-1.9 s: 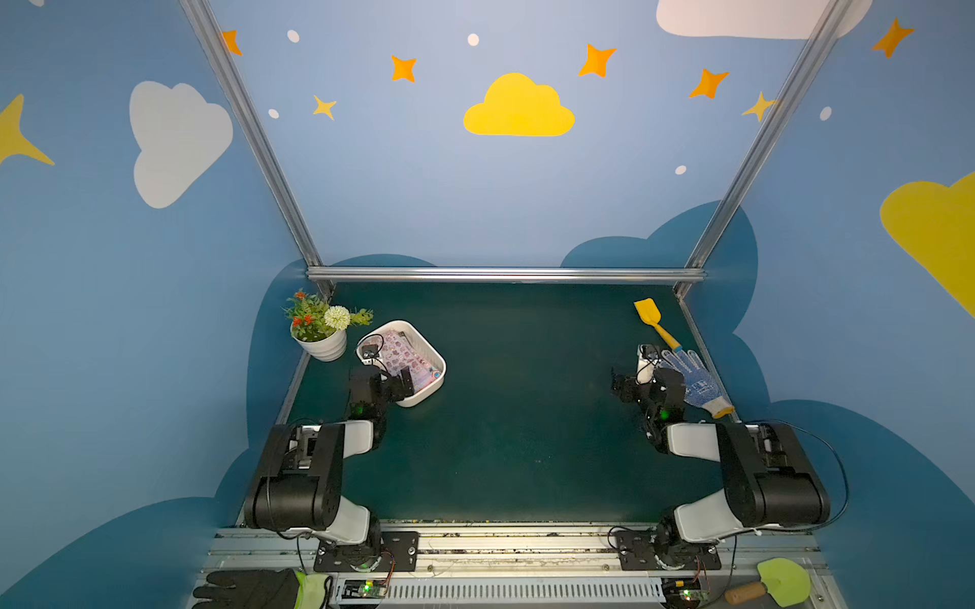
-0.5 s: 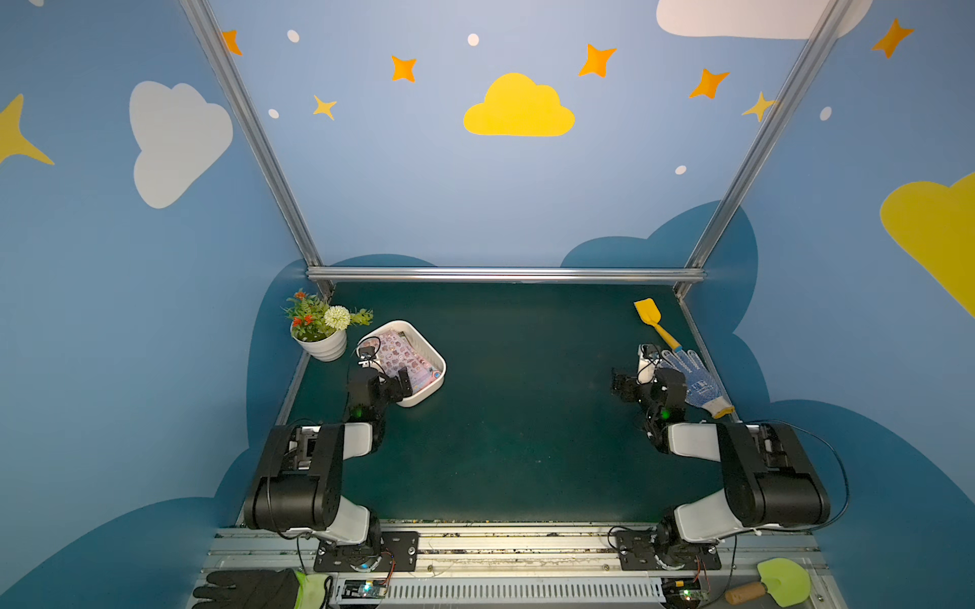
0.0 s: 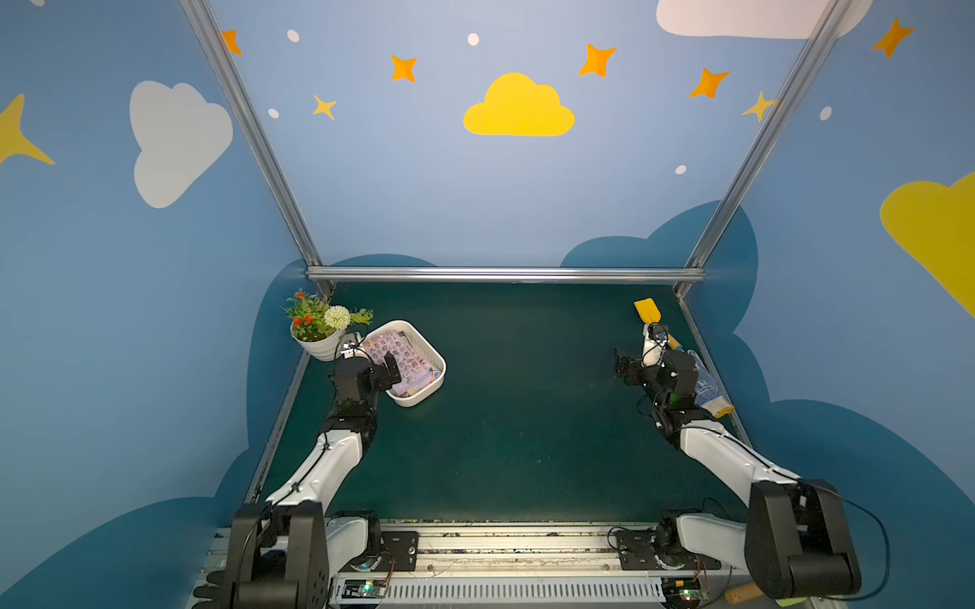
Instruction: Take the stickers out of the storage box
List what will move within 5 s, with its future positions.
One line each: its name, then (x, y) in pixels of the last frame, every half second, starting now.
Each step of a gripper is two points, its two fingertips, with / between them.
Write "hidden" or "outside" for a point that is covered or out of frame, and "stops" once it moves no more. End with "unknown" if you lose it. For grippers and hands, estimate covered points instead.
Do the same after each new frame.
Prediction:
white storage box: (402, 362) (402, 362) (402, 362) (402, 364) (405, 365) (460, 370) (483, 375) stops
pale pink sticker sheet: (404, 361) (404, 361) (404, 361) (404, 362) (407, 364) (459, 368) (483, 373) stops
robot's left gripper: (349, 361)/(389, 355) (346, 357)/(374, 343) (363, 395)/(382, 383) (373, 397)/(386, 389) (385, 388)/(387, 387) (432, 382)/(432, 382) (456, 390)/(456, 390) (451, 398)/(460, 395) (450, 391)/(461, 387) stops
robot's right gripper: (616, 349)/(651, 348) (578, 326)/(607, 324) (544, 372)/(567, 368) (538, 380)/(561, 375) (536, 381)/(557, 377) (538, 372)/(556, 369) (526, 380)/(540, 378) (496, 381)/(508, 379) (486, 370)/(498, 368) stops

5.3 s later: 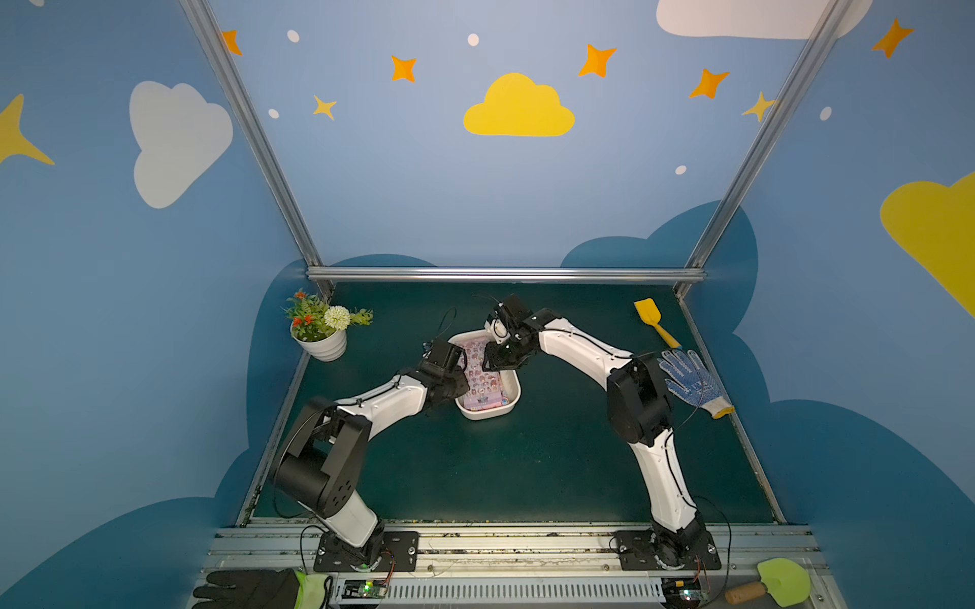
pale pink sticker sheet: (481, 373) (481, 373) (481, 373) (481, 373) (480, 373) (480, 368) (482, 367) (484, 366) (505, 343) (543, 322) (574, 323)
robot's left gripper: (454, 386)/(461, 383) (454, 386)/(460, 384) (454, 386)/(461, 384) (454, 386)/(461, 383) (454, 386)/(461, 383) (454, 386)/(461, 384) (452, 384)/(459, 381) (452, 384)/(459, 381) (454, 383)/(456, 382) (453, 381)/(454, 380) (441, 380)/(441, 380)
robot's right gripper: (482, 369)/(494, 367) (492, 372)/(502, 371) (490, 379)/(497, 378) (487, 383)/(499, 383) (487, 380)/(490, 380) (485, 376)/(485, 376) (491, 362)/(492, 362) (500, 371)/(500, 371) (515, 355)/(515, 355) (560, 318)/(560, 318) (589, 329)/(589, 329)

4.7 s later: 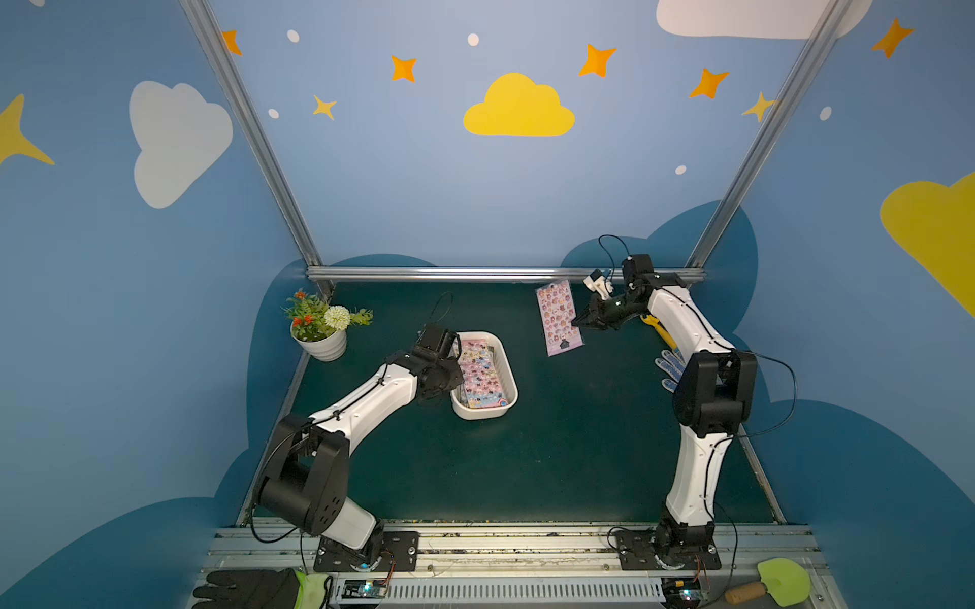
white storage box: (481, 375) (471, 378) (468, 379) (466, 381) (465, 382) (465, 382) (465, 382) (460, 387) (455, 393) (449, 399) (448, 401)
pale pink sticker sheet: (559, 318) (583, 326) (593, 335) stops
multicoloured pink sticker sheet: (480, 375) (468, 378) (466, 379) (465, 381) (465, 382) (464, 382) (463, 382) (459, 387) (455, 393) (450, 399) (450, 401)
robot's left gripper: (451, 379)/(451, 379) (439, 383)/(440, 382) (436, 384)/(437, 384) (435, 388)/(436, 388) (432, 388)/(436, 387) (418, 381)/(437, 374) (415, 387)/(436, 379) (423, 388)/(434, 384) (426, 392)/(429, 391) (419, 408)/(420, 408) (419, 412)/(420, 412)
robot's right gripper: (572, 323)/(572, 323) (595, 330)/(595, 330) (605, 339)/(606, 339) (610, 339)/(612, 340) (609, 334)/(619, 339) (576, 298)/(593, 300) (530, 344)/(553, 337) (512, 375)/(534, 367) (486, 385)/(504, 379) (458, 389)/(471, 384) (447, 400)/(461, 393)

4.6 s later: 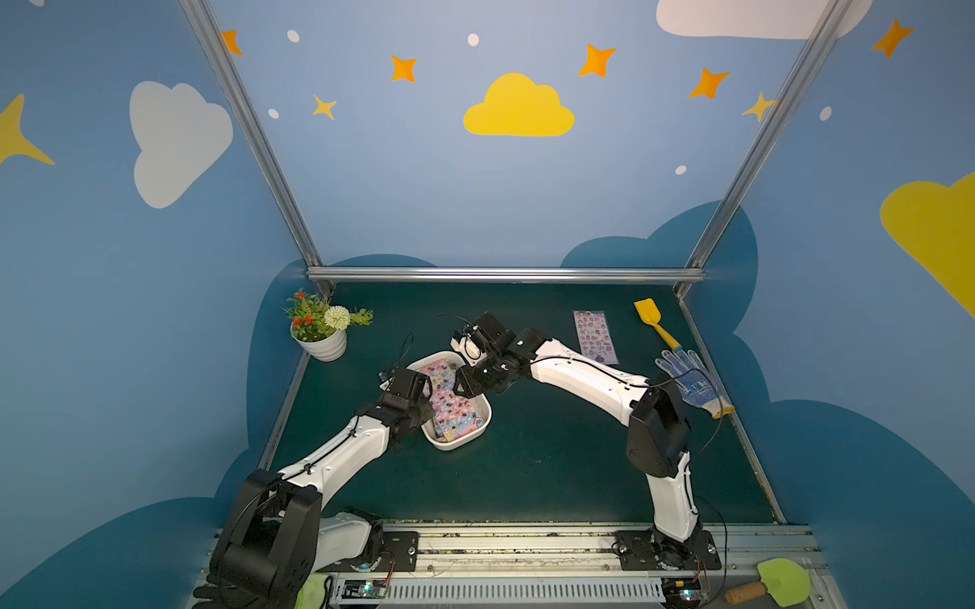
multicoloured pink sticker sheet: (449, 400) (450, 401) (451, 402) (450, 401) (446, 399) (445, 396) (448, 384) (497, 362) (546, 344) (557, 336) (558, 337)
robot's right gripper: (454, 392)/(467, 387) (447, 401)/(463, 393) (448, 398)/(463, 391) (449, 398)/(458, 394) (446, 393)/(450, 391) (447, 394)/(447, 394) (456, 377)/(456, 377) (499, 355)/(499, 355) (557, 345)/(557, 345) (565, 334)/(565, 334) (565, 333)/(565, 333)

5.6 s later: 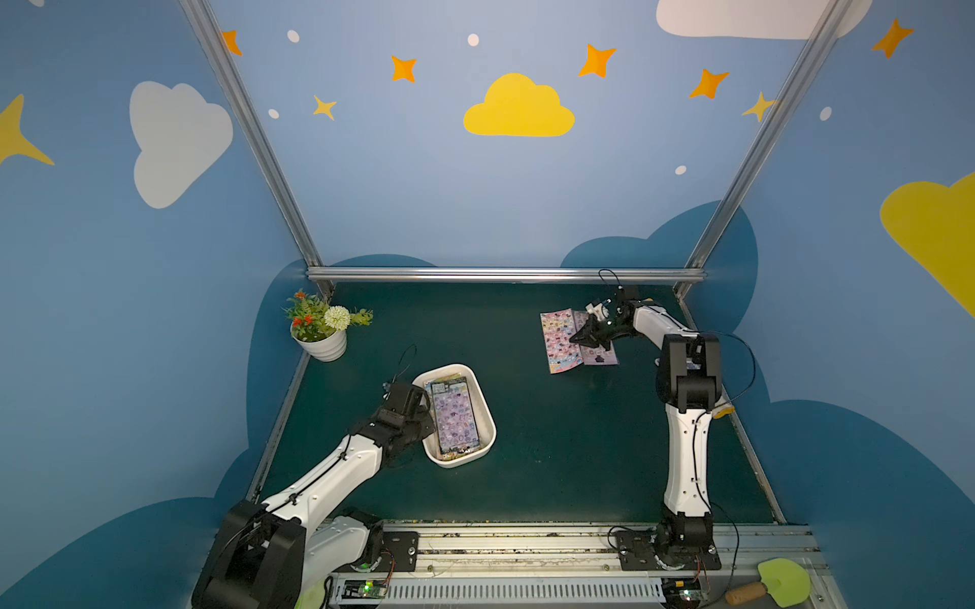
robot's right gripper: (570, 340)/(570, 340) (569, 340)/(569, 341) (568, 335)/(574, 341) (577, 328)/(585, 336) (579, 310)/(589, 316) (550, 336)/(562, 335) (503, 384)/(511, 380) (458, 412)/(466, 408) (449, 415)/(462, 409) stops

